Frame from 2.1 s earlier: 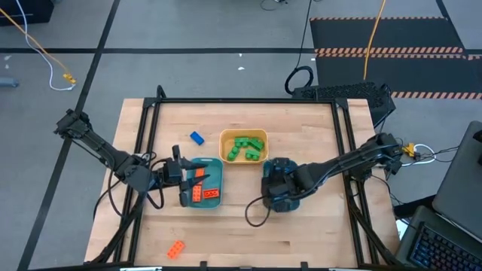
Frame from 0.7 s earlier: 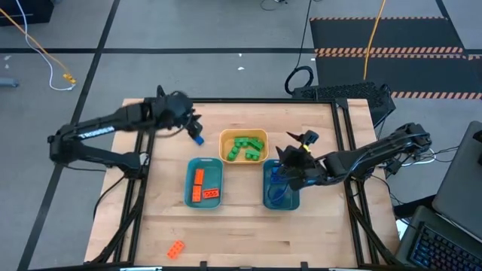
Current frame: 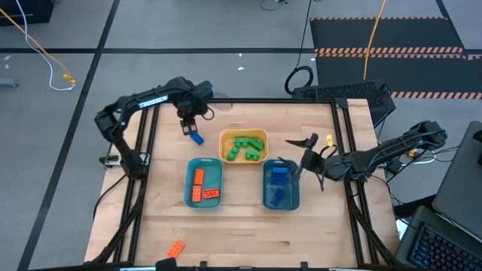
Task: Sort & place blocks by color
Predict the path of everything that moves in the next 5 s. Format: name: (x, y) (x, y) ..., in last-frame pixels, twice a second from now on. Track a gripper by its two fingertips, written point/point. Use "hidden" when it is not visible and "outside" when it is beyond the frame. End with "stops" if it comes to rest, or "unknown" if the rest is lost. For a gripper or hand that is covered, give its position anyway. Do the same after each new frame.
blue brick: (197, 138) (197, 138) (197, 138) (197, 138) (197, 138) hidden hidden hidden (249, 145) (270, 166) (273, 181)
robot's left gripper: (185, 118)/(187, 125) (191, 121)/(188, 127) (191, 124)/(186, 133) (194, 127)/(186, 138) (196, 129)/(186, 142) (197, 134)/(190, 142) (193, 132)/(189, 137) (206, 117)/(204, 123) (246, 139)/(245, 148) (271, 168)/(271, 177) (276, 169)/(277, 178)
robot's right gripper: (278, 155)/(285, 140) (285, 144)/(294, 130) (291, 129)/(302, 116) (290, 130)/(301, 117) (289, 131)/(300, 118) (290, 130)/(301, 116) (290, 130)/(302, 116) (291, 129)/(302, 115) (290, 135)/(301, 121) (291, 149)/(299, 132) (291, 153)/(299, 136)

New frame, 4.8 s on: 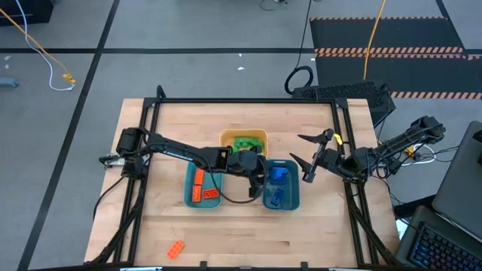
blue brick: (274, 172) (272, 193) stops
robot's left gripper: (274, 171)/(274, 178) (278, 173)/(278, 183) (248, 166)/(250, 175) (212, 198)/(214, 202) (180, 232)/(183, 235) (173, 243)/(177, 246) (168, 248)/(179, 257) (172, 245)/(184, 256) (177, 241)/(183, 247) (182, 230)/(187, 236) (200, 182)/(206, 187)
robot's right gripper: (291, 153)/(299, 136) (292, 151)/(301, 134) (298, 146)/(308, 129) (299, 139)/(310, 123) (299, 140)/(308, 124) (295, 146)/(302, 131) stops

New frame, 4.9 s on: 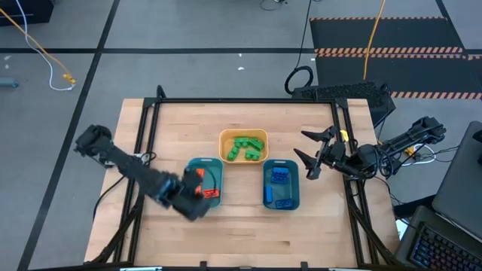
robot's left gripper: (196, 193)/(201, 198) (207, 158)/(213, 162) (215, 166)/(221, 170) (209, 167)/(217, 174) (221, 151)/(227, 160) (225, 144)/(225, 145) (207, 149)/(207, 149) (198, 154)/(198, 154) (195, 155)/(195, 155) (193, 156)/(193, 156) (189, 156)/(189, 156)
robot's right gripper: (296, 149)/(303, 133) (296, 149)/(303, 133) (295, 149)/(302, 133) (295, 150)/(302, 133) (292, 153)/(299, 137) (292, 155)/(297, 142) (294, 153)/(295, 153) (296, 148)/(296, 148) (295, 147)/(295, 147) (293, 153)/(293, 153) (294, 154)/(294, 154)

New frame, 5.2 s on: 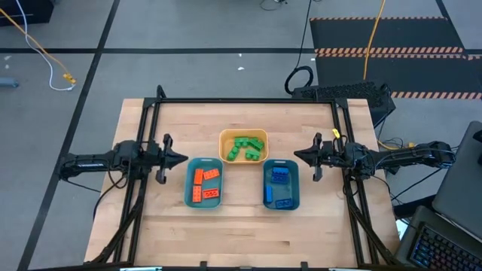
robot's right gripper: (294, 154)/(294, 154) (293, 160)/(293, 160) (296, 164)/(296, 164) stops

